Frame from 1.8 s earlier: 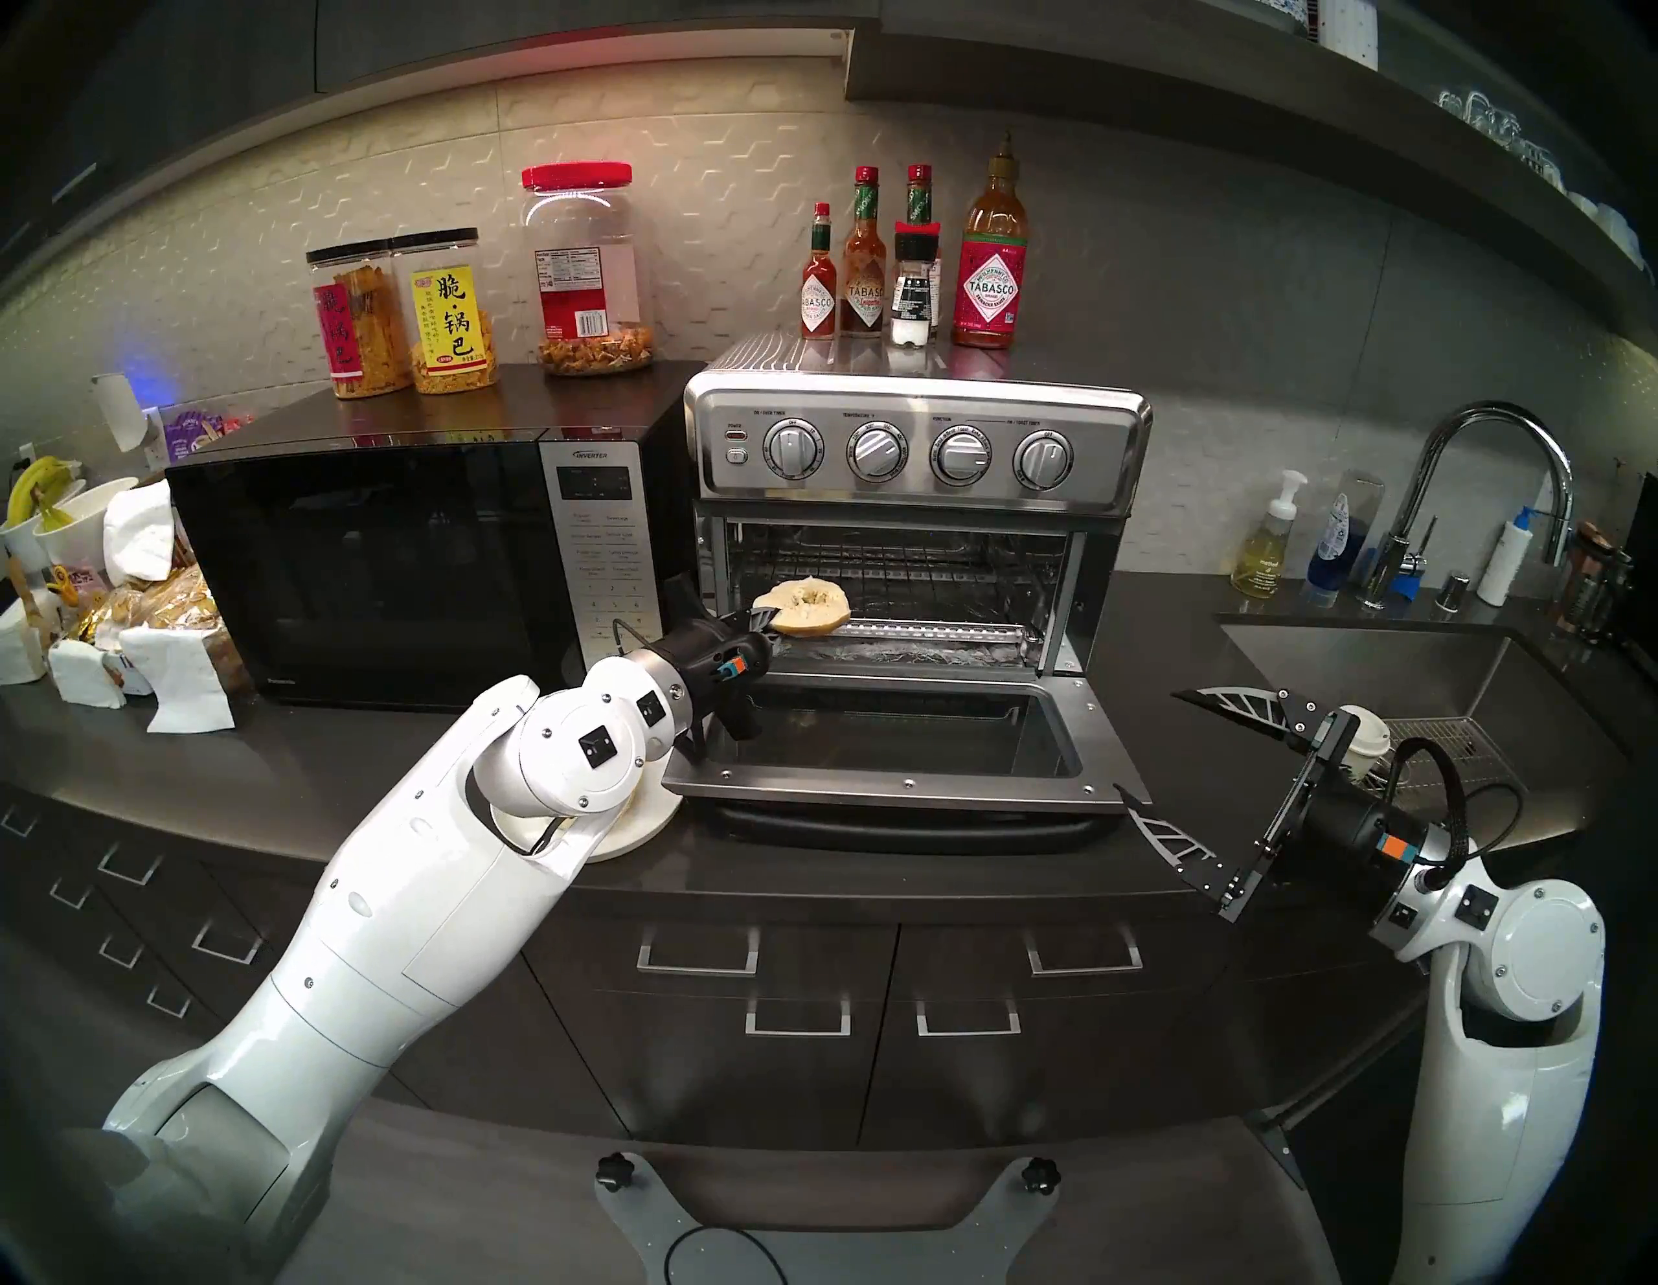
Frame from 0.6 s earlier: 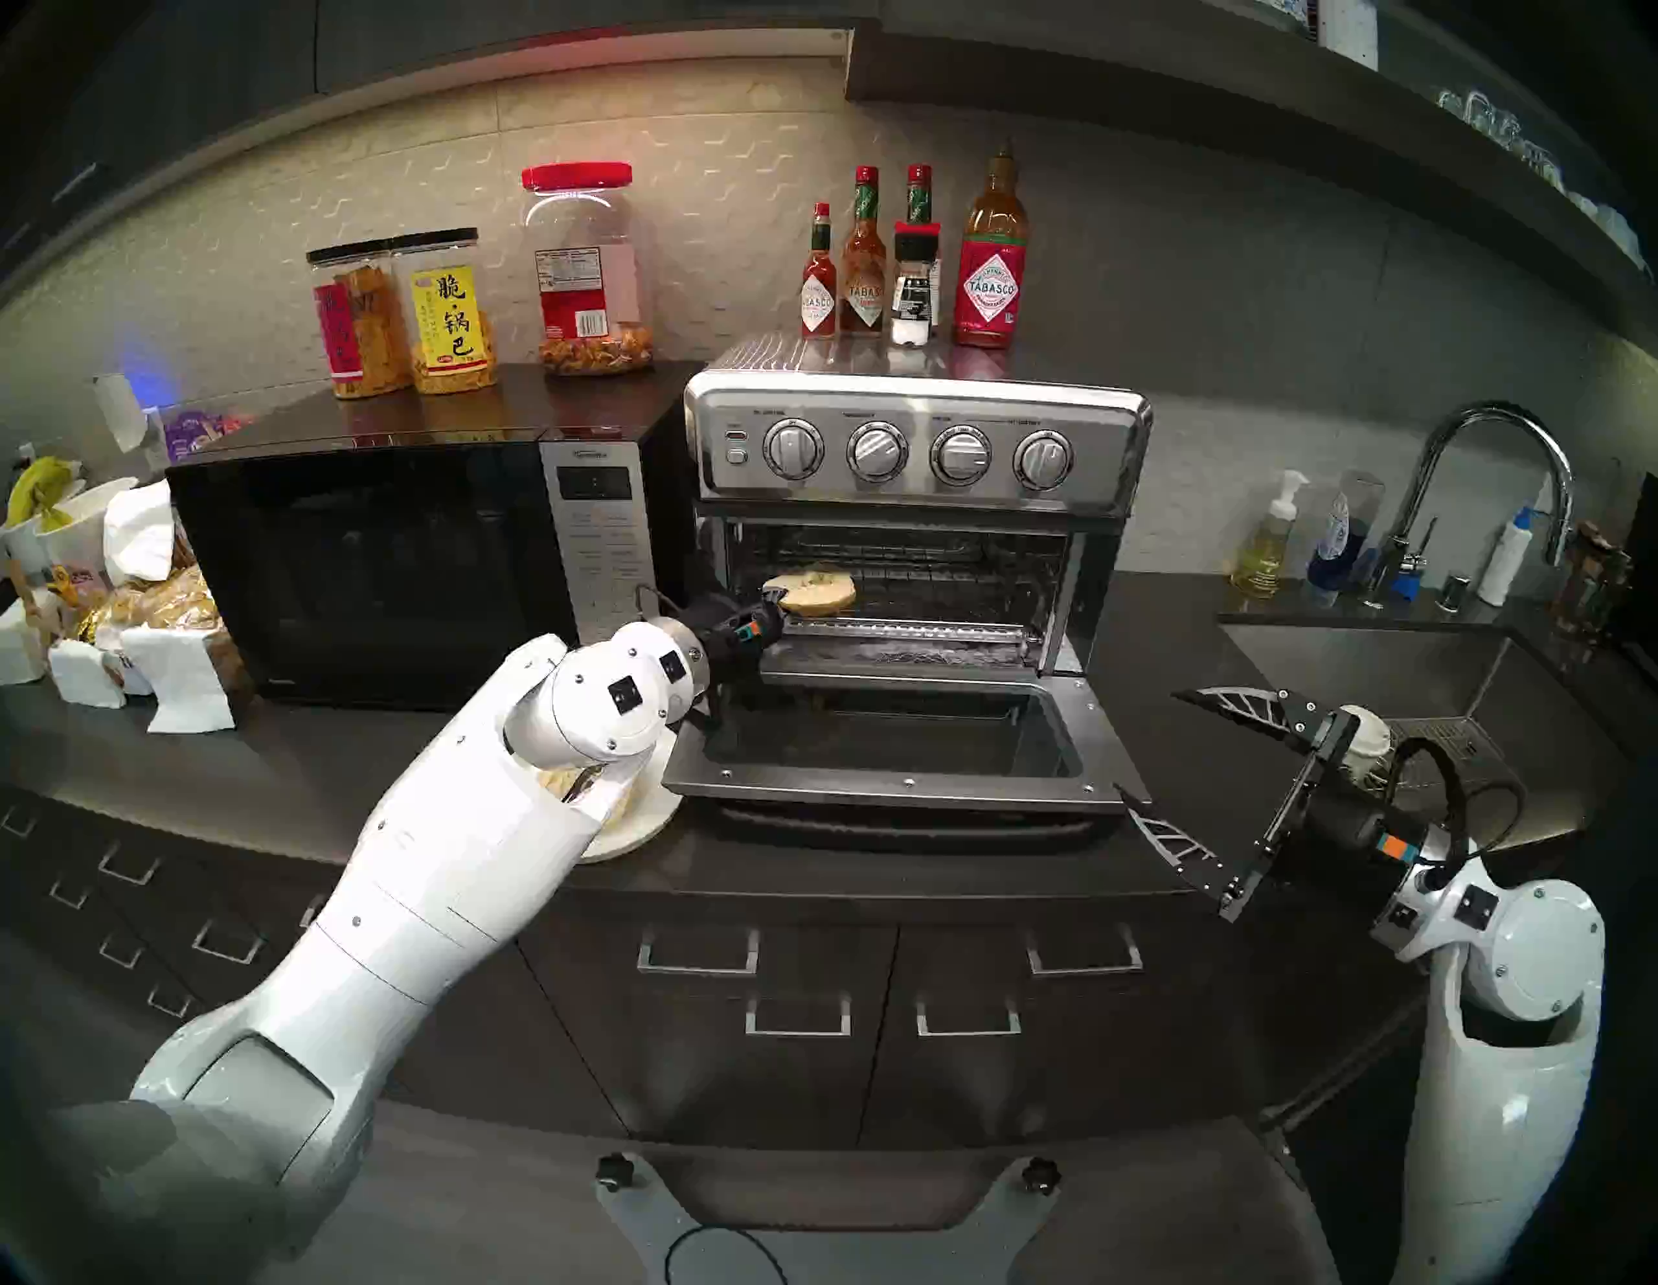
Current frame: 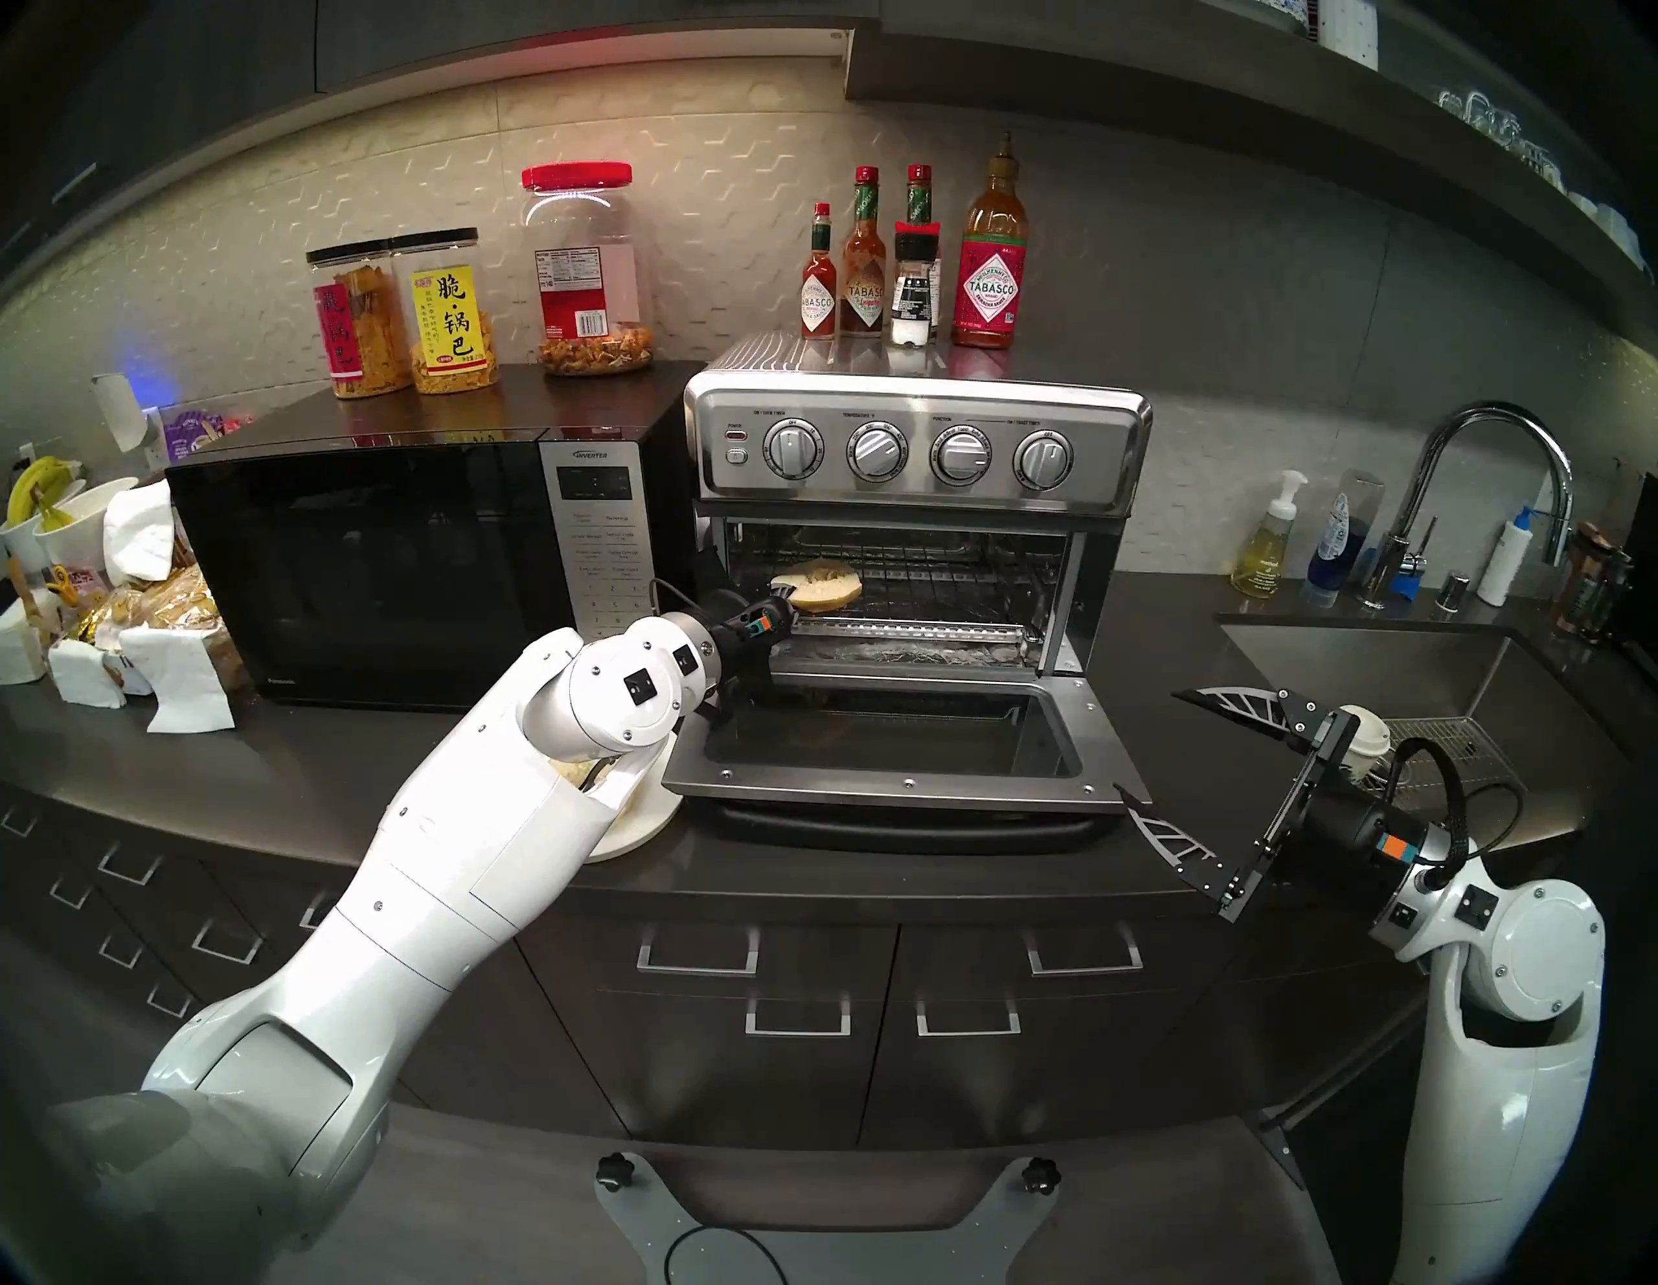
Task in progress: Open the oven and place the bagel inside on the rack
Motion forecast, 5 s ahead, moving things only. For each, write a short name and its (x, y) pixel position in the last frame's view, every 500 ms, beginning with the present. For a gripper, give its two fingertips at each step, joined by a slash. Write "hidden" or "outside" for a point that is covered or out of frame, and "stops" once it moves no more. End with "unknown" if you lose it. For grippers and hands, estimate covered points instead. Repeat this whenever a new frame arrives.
robot's left gripper: (799, 589)/(802, 595) (796, 545)/(823, 611) (787, 585)/(813, 658) (770, 599)/(785, 638) (730, 611)/(735, 623) (644, 626)/(680, 713) (607, 682)/(646, 767) (552, 689)/(594, 775) (503, 720)/(542, 811) (456, 739)/(486, 842) (440, 760)/(462, 864)

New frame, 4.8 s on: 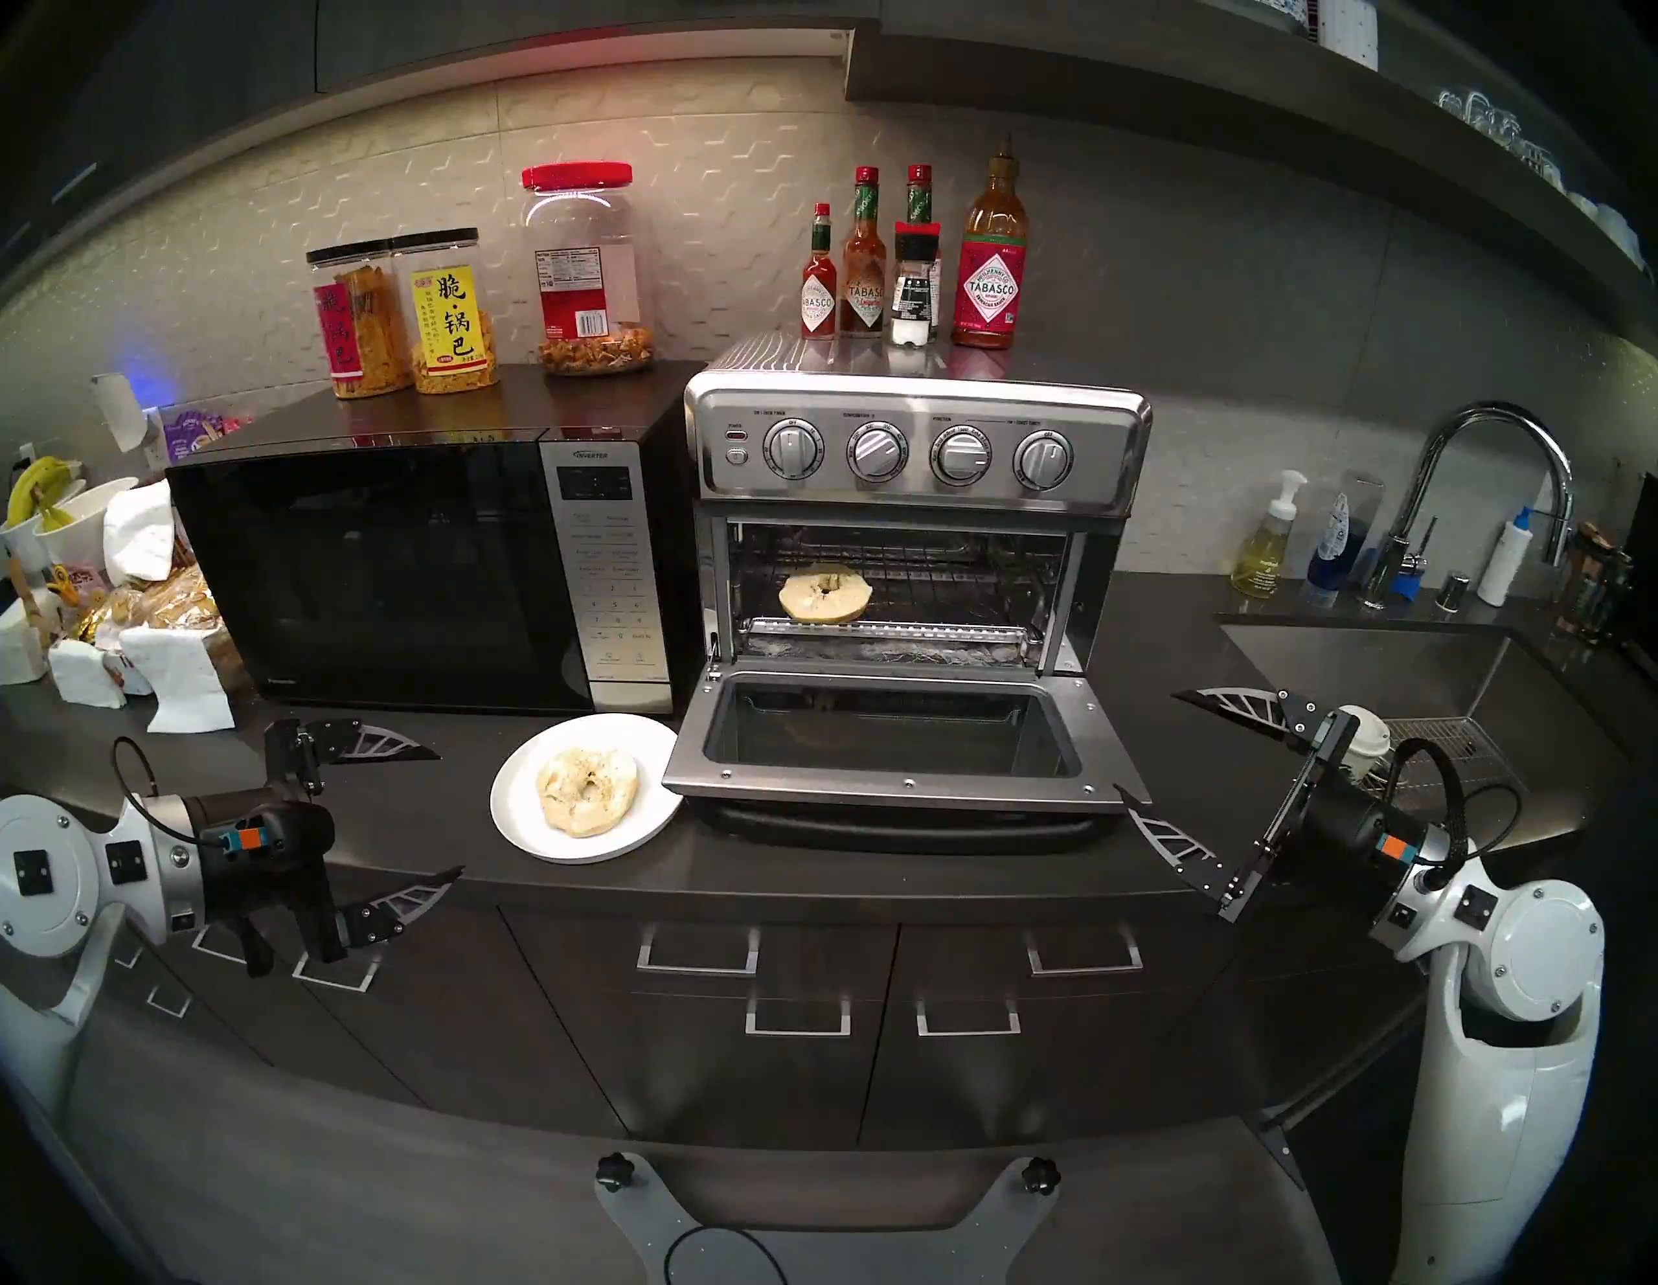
robot's left gripper: (436, 756)/(461, 863) (469, 754)/(490, 851) (496, 724)/(513, 820) (524, 736)/(534, 831) (548, 750)/(552, 844) (539, 732)/(540, 825) (559, 738)/(553, 832) (562, 735)/(552, 826) (574, 735)/(564, 818) (590, 746)/(579, 817) (594, 747)/(584, 817)

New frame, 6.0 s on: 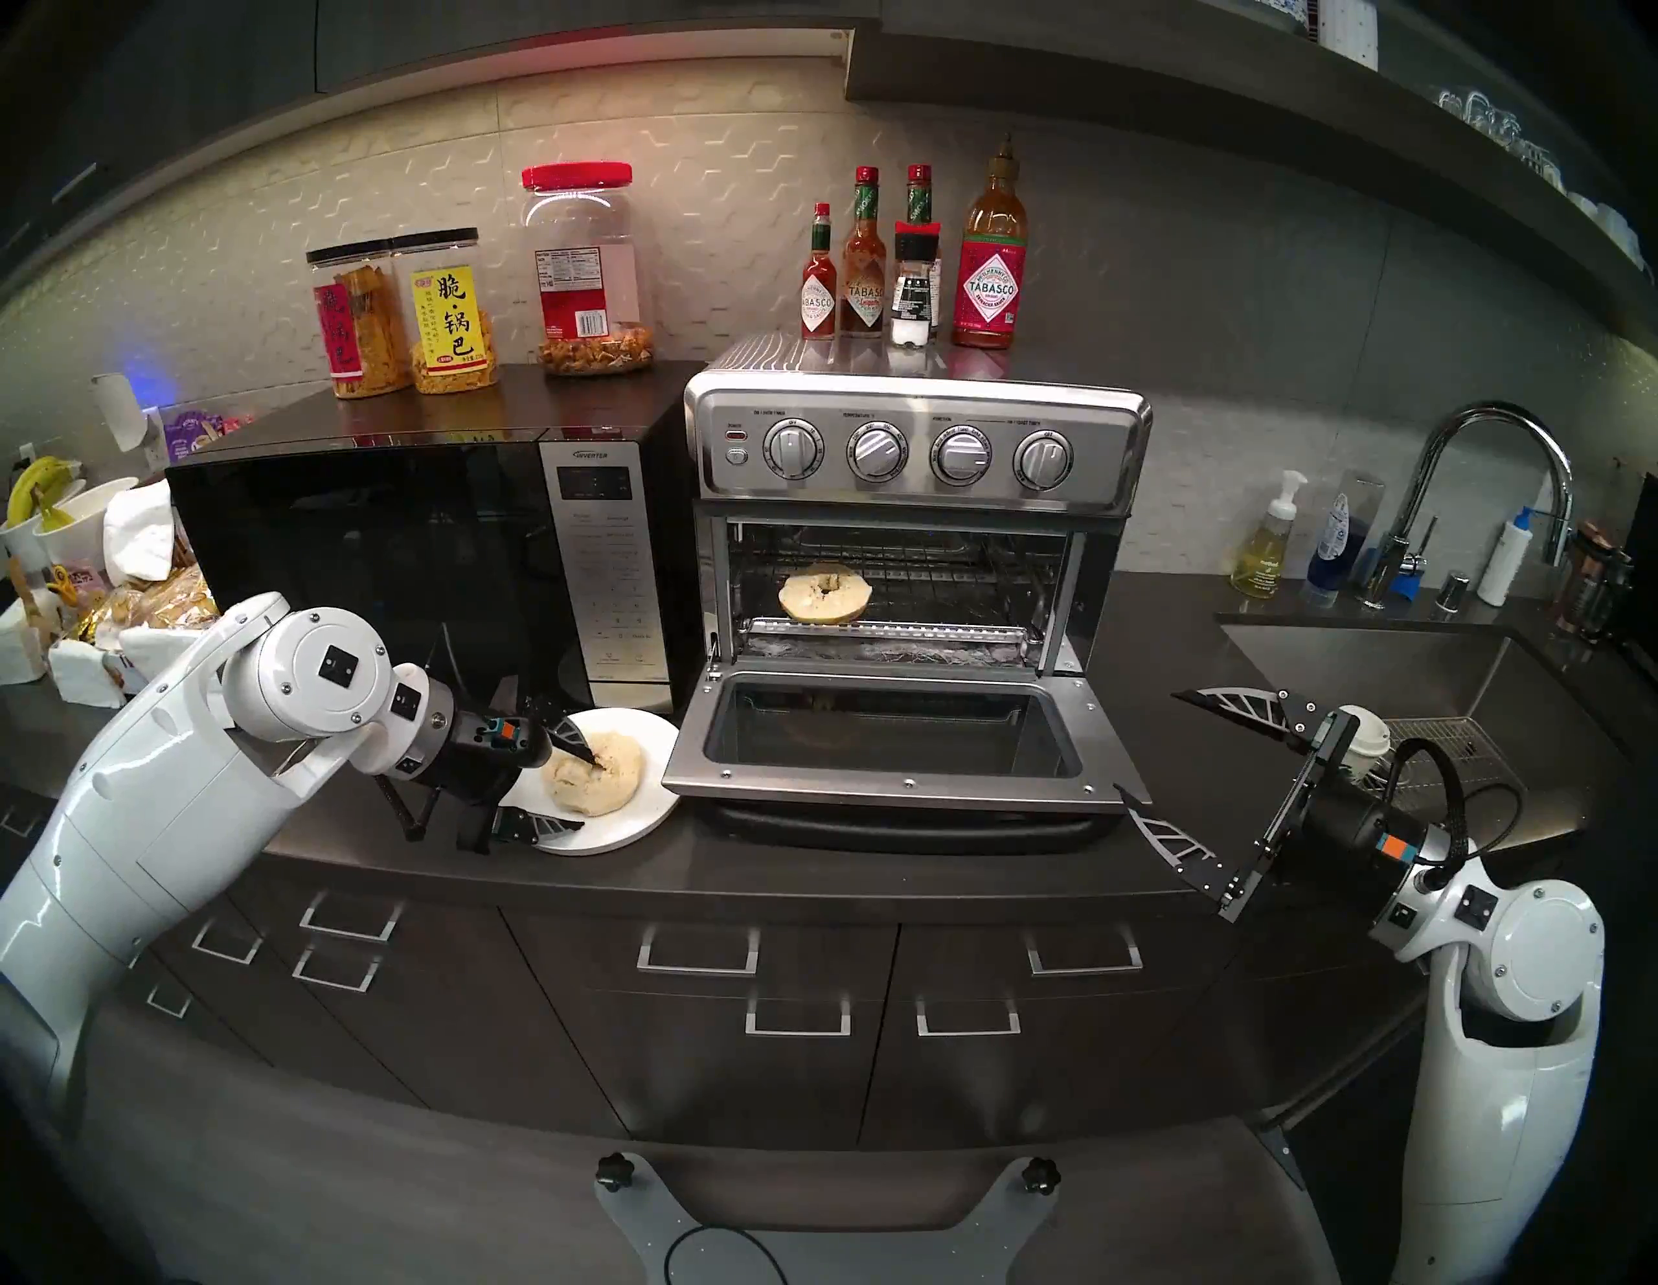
bagel half: (593, 772) (593, 764) (593, 757) (593, 749) (574, 693) (601, 675) (650, 674) (710, 669) (772, 663) (828, 660) (874, 648)
robot's left gripper: (594, 751)/(579, 829) (595, 773)/(586, 815) (597, 789)/(595, 800) (587, 769)/(585, 778) (559, 716)/(558, 723) (584, 689)/(583, 697) (644, 705)/(643, 713) (704, 682)/(703, 691) (767, 683)/(766, 691) (821, 677)/(820, 684) (876, 664)/(875, 671)

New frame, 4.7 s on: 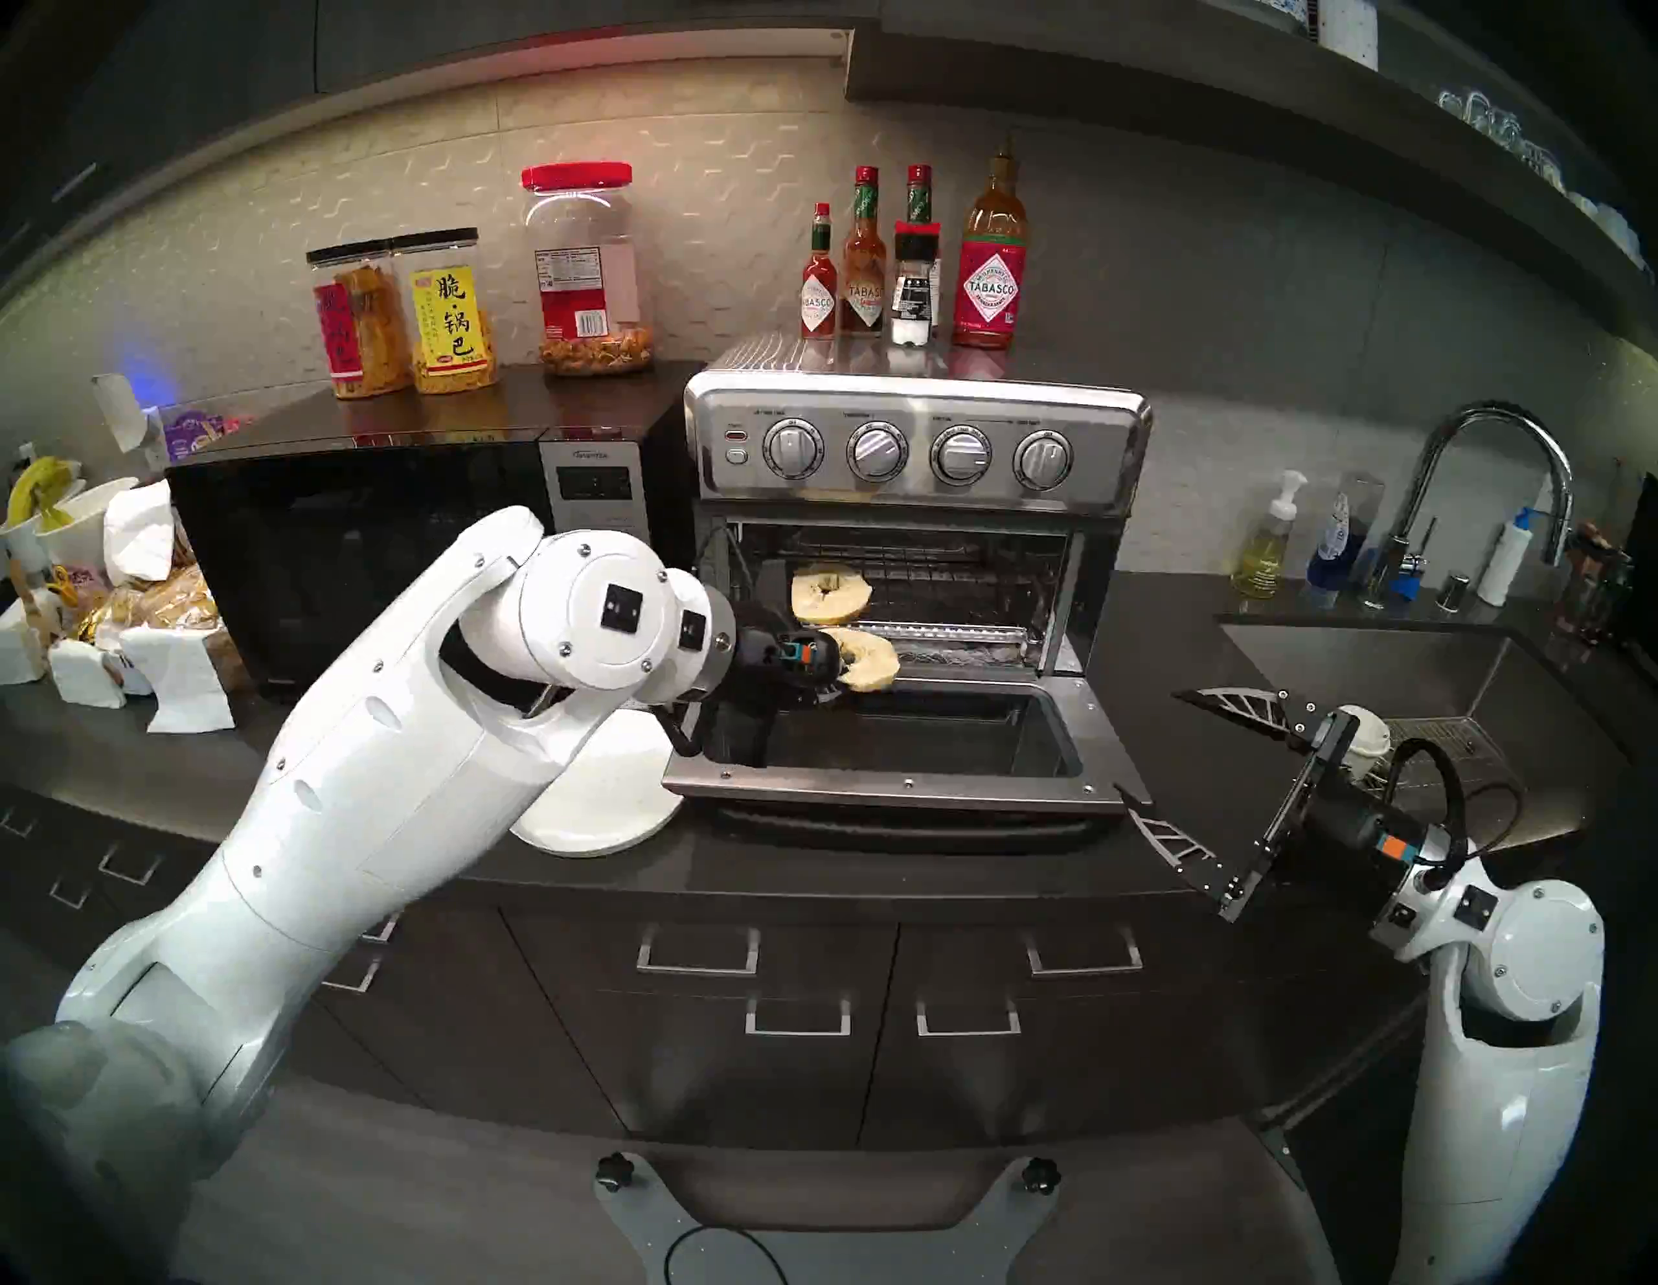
bagel half: (850, 658) (889, 641) (929, 624) (969, 606) (962, 611) (957, 613) stops
robot's left gripper: (846, 676)/(845, 683) (896, 645)/(895, 652) (931, 616)/(930, 621) (963, 616)/(962, 622) (960, 617)/(959, 623) (956, 625)/(956, 630) (944, 622)/(943, 626) (946, 606)/(945, 611) (944, 604)/(944, 608) (954, 579)/(947, 633) (959, 574)/(951, 654)

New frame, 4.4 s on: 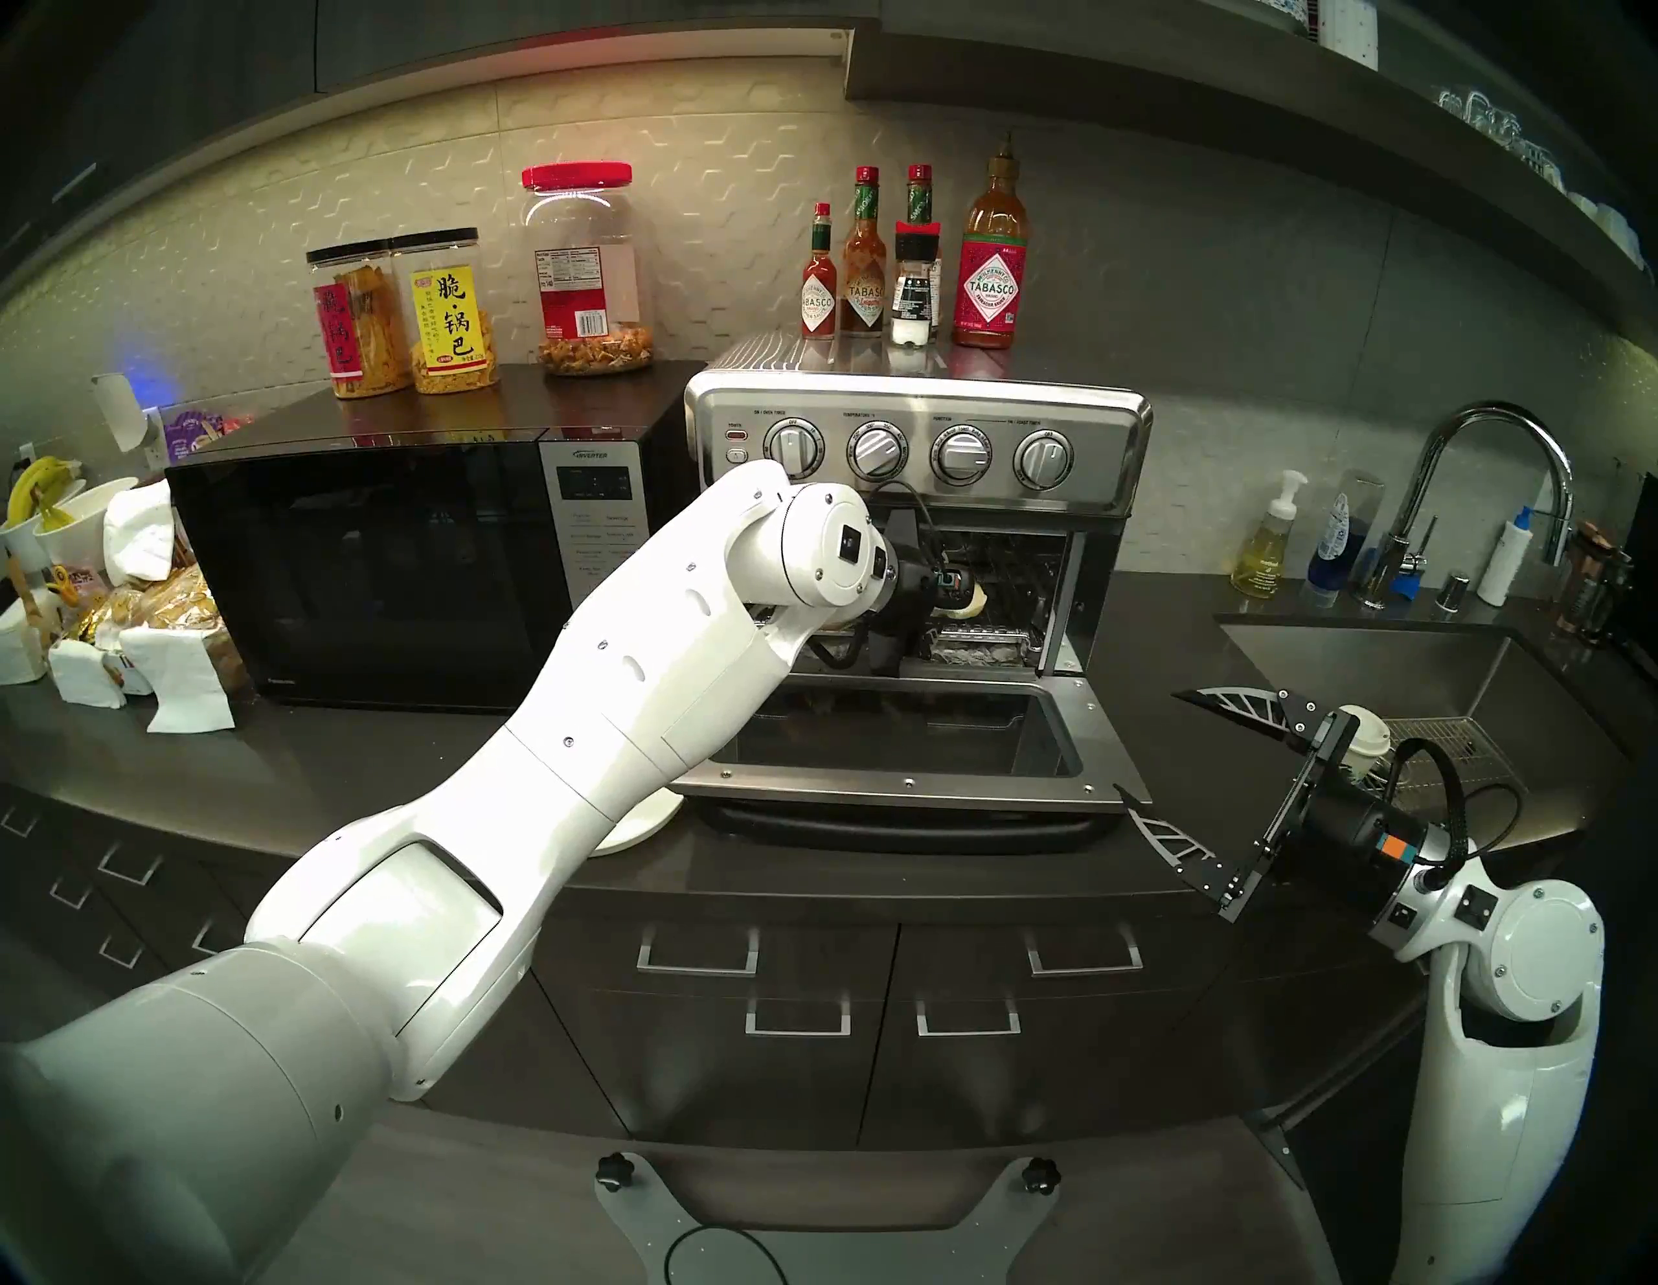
robot's left gripper: (953, 580)/(946, 634) (960, 570)/(952, 648) (947, 621)/(946, 628) (957, 569)/(951, 657) (967, 598)/(962, 682) (949, 679)/(949, 682) (929, 674)/(929, 677) (910, 647)/(910, 650) (913, 635)/(913, 638) (904, 635)/(904, 637) (899, 628)/(899, 631)

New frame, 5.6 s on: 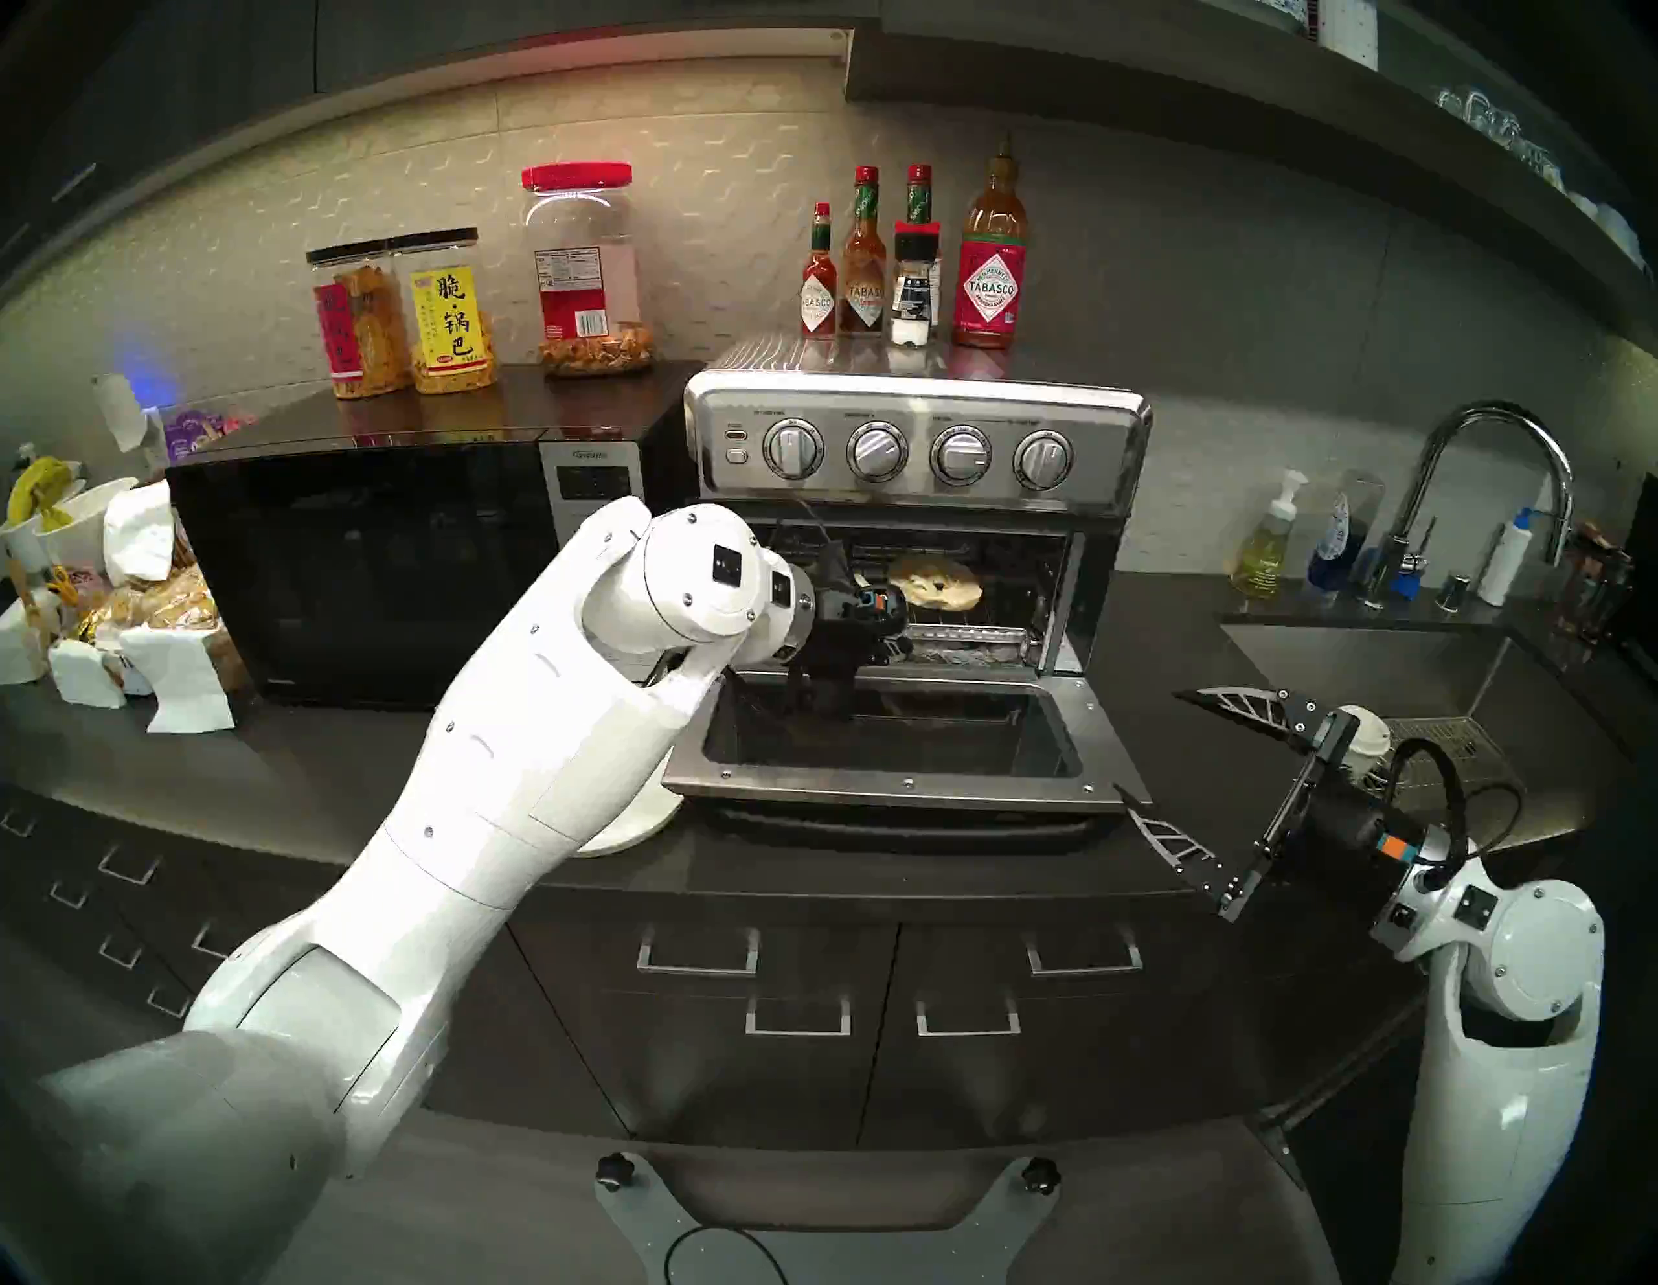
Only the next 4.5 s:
robot's left gripper: (910, 645)/(910, 648) (918, 651)/(918, 654) (895, 661)/(895, 664) (842, 675)/(842, 679) (758, 664)/(759, 668) (672, 685)/(673, 689) (615, 722)/(617, 724) (563, 731)/(565, 733) (518, 728)/(521, 731) (451, 767)/(457, 771)

